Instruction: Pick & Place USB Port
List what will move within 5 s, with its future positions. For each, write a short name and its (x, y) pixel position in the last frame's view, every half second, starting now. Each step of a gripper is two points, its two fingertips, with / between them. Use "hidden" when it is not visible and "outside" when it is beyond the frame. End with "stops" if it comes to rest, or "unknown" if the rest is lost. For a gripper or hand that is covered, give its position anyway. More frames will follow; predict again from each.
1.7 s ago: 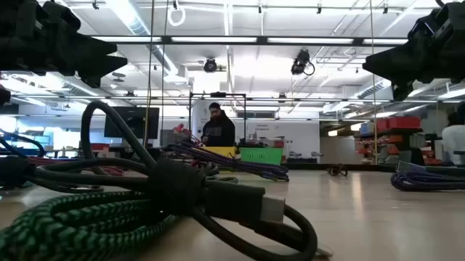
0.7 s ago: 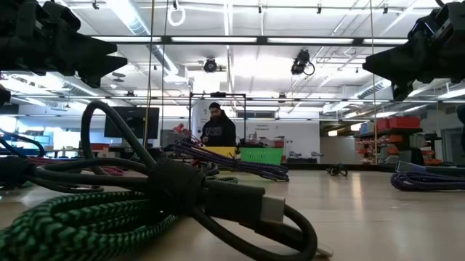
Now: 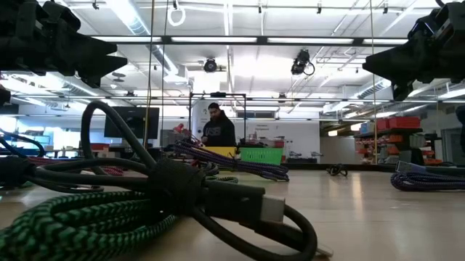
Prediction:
small black cable bundle: (336, 170) (336, 170) (336, 170) (336, 170) (336, 170) (336, 170) (336, 170) (336, 170) (335, 170) (331, 169) (321, 163)
robot's right gripper: (366, 61)/(363, 67) (366, 62)/(363, 67) (367, 29)/(365, 35) (371, 5)/(370, 11) (337, 92)/(341, 91) (320, 147)/(321, 147) (312, 159)/(321, 162) (325, 165)/(335, 167) (329, 167)/(340, 169) (326, 175)/(335, 176) (311, 153)/(311, 153)

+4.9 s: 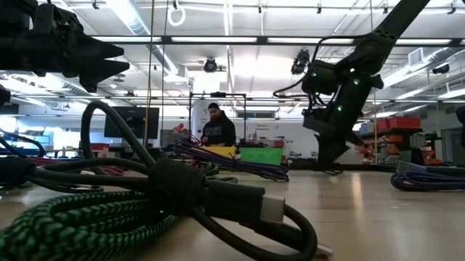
small black cable bundle: (327, 167) (306, 154) (286, 142) (269, 131) (266, 134) (264, 155) stops
robot's right gripper: (318, 167)/(319, 167) (284, 117)/(284, 117) (269, 129)/(269, 129) (270, 133)/(270, 133) (265, 129)/(268, 130) (248, 116)/(254, 120) (235, 116)/(237, 119) (228, 129)/(232, 131) (212, 153)/(217, 151) (212, 159)/(217, 156) (210, 156)/(216, 153)

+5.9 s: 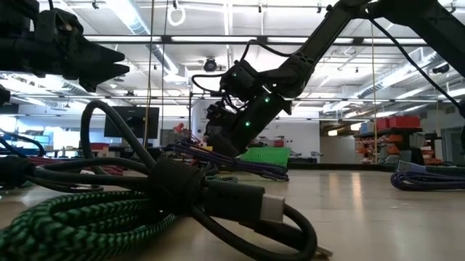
green braided cable bundle: (203, 169) (205, 155) (216, 95) (240, 25) (260, 4) (253, 19) (247, 33) (237, 54) (216, 99) (211, 131) (214, 146)
robot's left gripper: (129, 71)/(124, 60) (129, 59)/(124, 44) (131, 45)/(126, 29) (173, 16)/(173, 2) outside outside outside (235, 63)/(236, 62) (208, 103)/(209, 103) (213, 136)/(215, 135) (213, 142)/(220, 138)
robot's right gripper: (205, 171)/(212, 167) (208, 169)/(208, 169) (204, 72)/(204, 72) outside outside outside outside (277, 6)/(279, 11) (274, 22)/(276, 26) (270, 27)/(271, 30) (265, 33)/(267, 35)

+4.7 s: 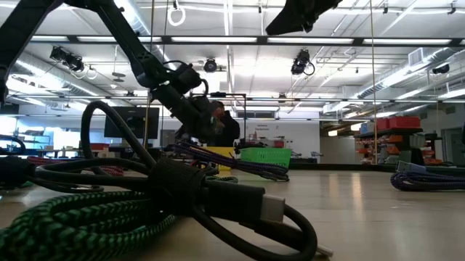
small black cable bundle: hidden hidden hidden hidden hidden hidden (185, 76) (200, 51) (226, 10) (227, 9) (233, 12)
robot's left gripper: (216, 142)/(217, 141) (214, 140)/(223, 135) (182, 131)/(189, 127) (143, 146)/(148, 146) (127, 158)/(134, 161) (133, 170)/(134, 170) (155, 133)/(156, 132) (208, 18)/(208, 16) (233, 8)/(232, 6) (234, 4)/(234, 2) (234, 10)/(234, 4)
robot's right gripper: (267, 33)/(268, 35) (265, 35)/(267, 37) (270, 44)/(272, 46) (268, 41)/(270, 44) (268, 40)/(270, 43) (268, 40)/(269, 42) (269, 42)/(271, 45) (239, 24)/(240, 29) (234, 4)/(234, 10) outside/(228, 3) (232, 10)/(232, 10)

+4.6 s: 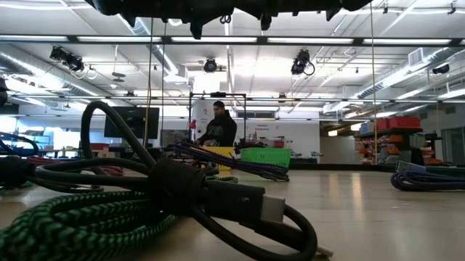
small black cable bundle: (227, 9) (234, 13) (252, 63) (255, 118) (259, 136) (262, 152) stops
purple braided cable bundle: (433, 178) (433, 178) (433, 178) (433, 178) (433, 178) (433, 178) (433, 178) (433, 178) (433, 178) (433, 178) (420, 174)
robot's left gripper: (234, 4)/(234, 2) (233, 14)/(233, 8) (209, 39)/(209, 34) (197, 61)/(198, 56) (195, 64)/(195, 60) (195, 64)/(195, 60) (190, 70)/(191, 66) (186, 74)/(186, 71) (185, 74)/(186, 70) (187, 72)/(187, 68) (189, 71)/(189, 67)
robot's right gripper: (227, 2)/(227, 4) (235, 13)/(235, 13) (253, 62)/(253, 62) (255, 116)/(255, 116) (261, 134)/(261, 134) (266, 139)/(270, 140) (271, 119)/(275, 123) (347, 75)/(345, 85) (443, 106)/(435, 113) outside (460, 185)/(459, 184)

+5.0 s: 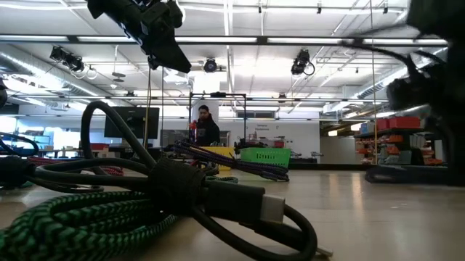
purple braided cable bundle: (420, 174) (339, 46) hidden hidden (236, 2) (234, 3) (234, 5) (233, 7) (224, 32) (214, 72) (206, 114)
robot's left gripper: (189, 71)/(189, 67) (200, 54)/(201, 49) outside outside outside outside outside outside (228, 20)/(228, 19) (223, 91)/(223, 90) (212, 126)/(213, 126)
robot's right gripper: (460, 185)/(459, 184) (334, 44)/(334, 45) outside outside outside outside outside outside (231, 20)/(235, 29) (234, 13)/(236, 26) (235, 12)/(237, 24)

